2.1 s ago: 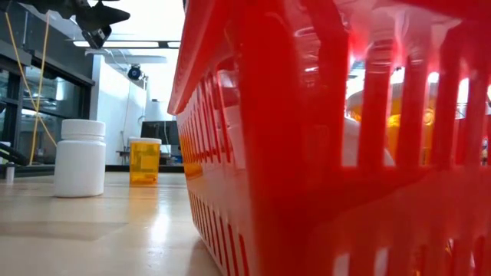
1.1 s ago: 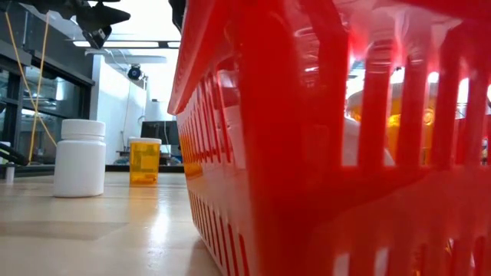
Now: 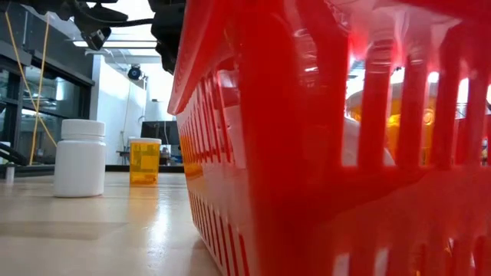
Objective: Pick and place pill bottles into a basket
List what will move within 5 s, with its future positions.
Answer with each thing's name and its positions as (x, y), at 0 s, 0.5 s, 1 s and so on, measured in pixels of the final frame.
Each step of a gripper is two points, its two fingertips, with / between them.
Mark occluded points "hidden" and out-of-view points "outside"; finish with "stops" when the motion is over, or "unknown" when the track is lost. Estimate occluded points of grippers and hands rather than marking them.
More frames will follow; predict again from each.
amber pill bottle: hidden hidden hidden hidden hidden hidden hidden (383, 41) (420, 83) hidden hidden
robot's left gripper: (127, 20)/outside (127, 21)/outside (126, 21)/outside (126, 21)/outside (126, 21)/outside (123, 25)/(111, 4) stops
robot's right gripper: (198, 150)/(223, 161) (202, 164)/(226, 172) (195, 163)/(212, 169) (199, 163)/(215, 168) (207, 101)/(221, 110) (263, 55)/(273, 77) outside/(300, 35) outside/(320, 33) outside/(378, 55) (420, 105)/(420, 127) outside/(474, 183)

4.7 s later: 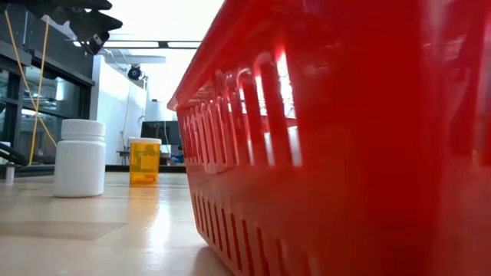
robot's left gripper: (121, 27)/(109, 6) (121, 28)/(109, 6) (118, 29)/(106, 8) (119, 29)/(106, 8) (118, 29)/(106, 7) (119, 27)/(106, 6) (119, 16)/outside (119, 2)/outside outside stops
robot's right gripper: (489, 185)/(469, 183) outside/(473, 172) outside outside/(467, 103) outside/(388, 56) (240, 43)/(268, 76) (206, 59)/(228, 82) (205, 85)/(220, 98) (216, 105)/(229, 112) (213, 114)/(228, 122) (218, 145)/(235, 150)

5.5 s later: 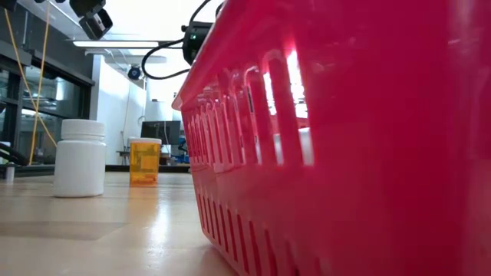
amber pill bottle with gray band: hidden hidden hidden hidden hidden hidden hidden hidden hidden (265, 146) (260, 120)
robot's left gripper: outside outside outside outside outside outside outside stops
robot's right gripper: (221, 157)/(239, 160) (245, 154)/(249, 158) (264, 157)/(248, 152) (251, 157)/(230, 149) (241, 163)/(222, 154) (248, 179)/(229, 170) (249, 186)/(233, 179) (245, 185)/(235, 181) (266, 182)/(257, 179) (291, 169)/(281, 167) (282, 150)/(274, 151)

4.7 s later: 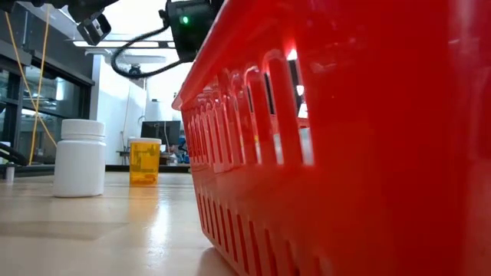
red plastic basket: (350, 138) (350, 138) (350, 138) (350, 138) (350, 138) (350, 138) (350, 138) (352, 139) (353, 139) (362, 143) (365, 144)
amber pill bottle with gray band: (265, 146) (257, 103) (185, 40) hidden hidden hidden hidden hidden hidden (399, 94) (397, 97)
robot's left gripper: (119, 1)/outside outside (116, 2)/outside (112, 10)/outside (112, 9)/outside (112, 9)/outside (112, 9)/outside (110, 13)/outside stops
robot's right gripper: (286, 164)/(277, 162) (269, 130)/(265, 136) (190, 50)/(208, 82) outside/(327, 30) outside outside outside/(415, 3) (434, 0)/(485, 60) (397, 21)/(458, 88) (414, 45)/(472, 104) (412, 38)/(469, 103)

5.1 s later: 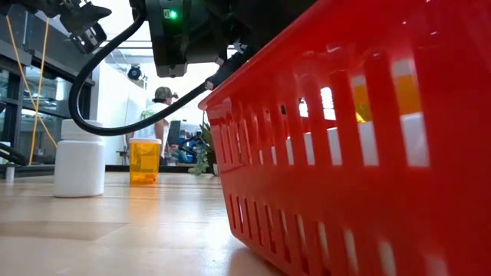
robot's left gripper: (109, 16)/outside (109, 16)/outside (109, 15)/outside (110, 13)/outside (127, 12)/outside (133, 5)/outside (127, 16)/outside (117, 73)/(110, 57) (126, 107)/(122, 95) (147, 104)/(141, 82) (142, 125)/(131, 108)
robot's right gripper: (405, 40)/(463, 103) outside/(419, 64) (194, 31)/(232, 86) (147, 87)/(169, 117) (142, 100)/(155, 113) (154, 98)/(161, 107) (191, 25)/(199, 37) outside outside outside/(266, 2) outside/(269, 3)

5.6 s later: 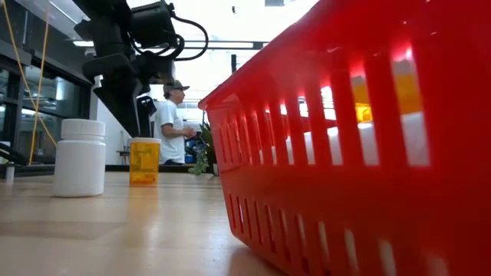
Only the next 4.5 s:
amber pill bottle with white cap: (144, 161) (144, 161) (144, 161) (143, 161) (144, 158) (153, 142) (183, 91) (213, 63) (241, 39) (238, 15)
robot's left gripper: (150, 143)/(139, 134) (153, 144)/(142, 133) (155, 156)/(142, 145) (159, 161)/(148, 154) (157, 160)/(148, 154) (166, 146)/(157, 136) (195, 100)/(184, 80) (216, 86)/(207, 51) (266, 63)/outside (273, 10)/outside
robot's right gripper: outside/(272, 1) outside/(274, 2) outside/(275, 3) outside/(276, 4) outside/(277, 4) outside/(281, 6) outside outside stops

